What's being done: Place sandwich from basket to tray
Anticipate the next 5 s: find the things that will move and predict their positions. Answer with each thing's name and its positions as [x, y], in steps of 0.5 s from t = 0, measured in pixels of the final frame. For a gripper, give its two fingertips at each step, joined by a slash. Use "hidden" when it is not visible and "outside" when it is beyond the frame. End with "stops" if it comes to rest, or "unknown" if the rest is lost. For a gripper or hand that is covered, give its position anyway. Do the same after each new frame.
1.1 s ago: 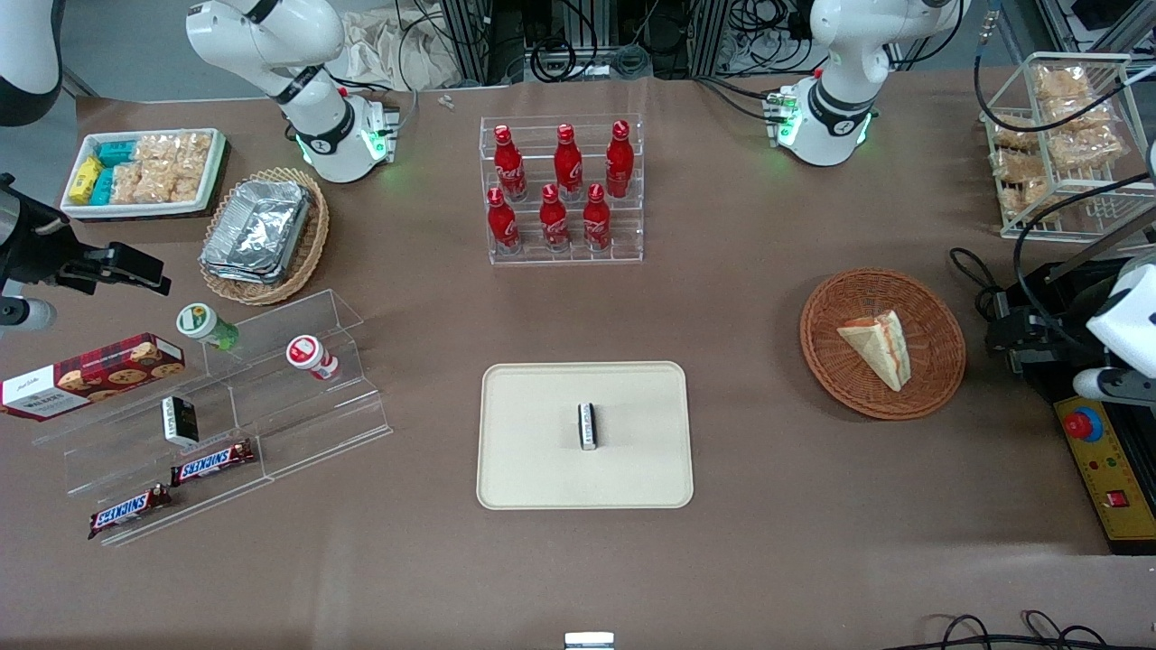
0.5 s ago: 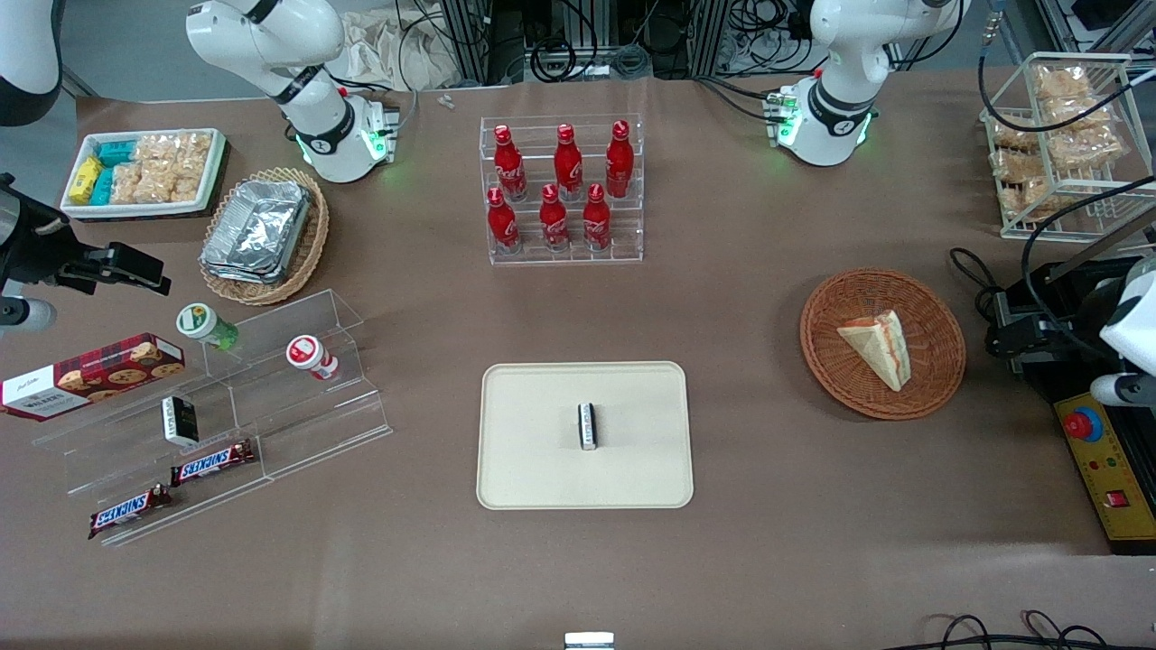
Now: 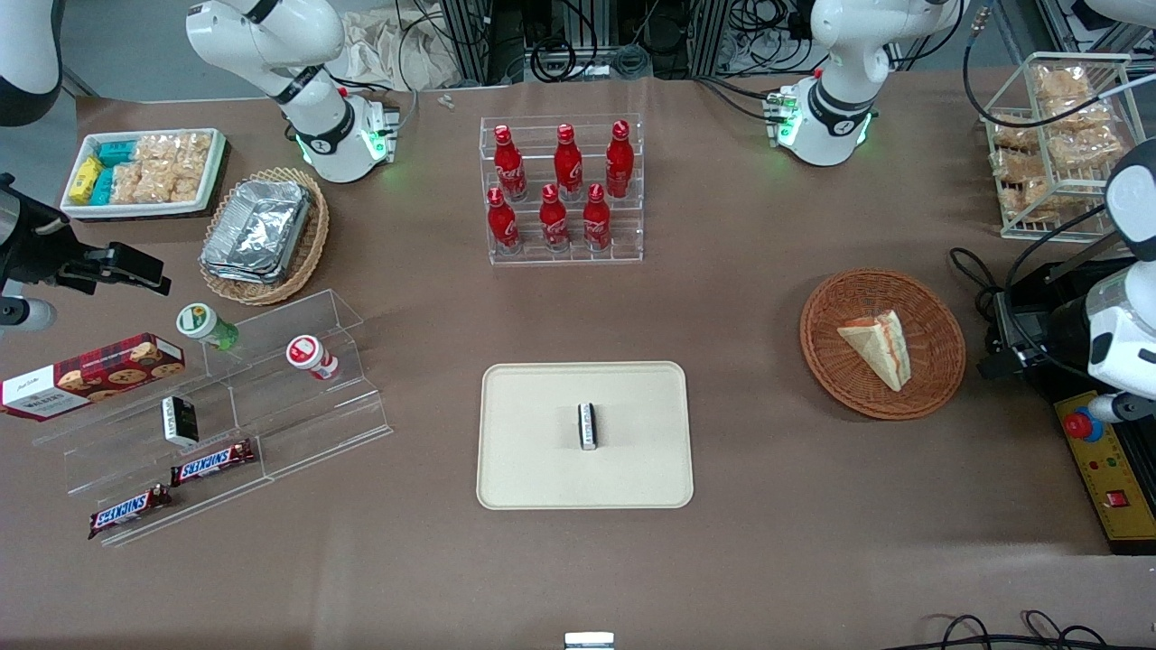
triangular sandwich: [880, 347] [880, 347] [880, 347] [880, 347] [880, 347] [880, 347] [879, 347] [881, 345] [921, 318] [892, 321] [736, 387]
gripper: [983, 374]/[1038, 352] [926, 366]/[968, 337] [899, 359]/[936, 328] [889, 350]/[924, 317] [883, 361]/[914, 328] [872, 351]/[902, 319] [868, 349]/[886, 329] [870, 343]/[877, 335] [927, 305]/[935, 298] [875, 291]/[889, 288] [720, 363]/[732, 361]

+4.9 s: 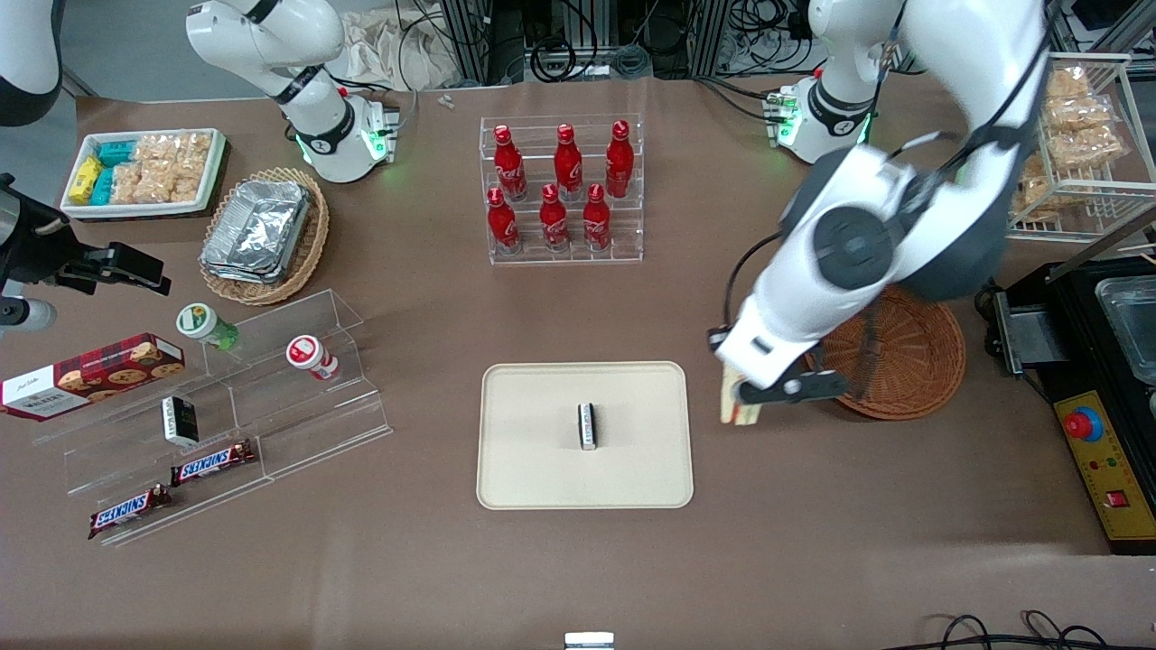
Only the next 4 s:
triangular sandwich: [741, 385] [710, 403] [679, 421] [667, 428] stops
gripper: [739, 354]/[751, 352] [674, 399]/[685, 397] [661, 414]/[671, 413] [653, 420]/[685, 415] [664, 417]/[716, 407] [791, 380]/[856, 370] [939, 347]/[1006, 343] [964, 357]/[1029, 351] [966, 358]/[1031, 351]

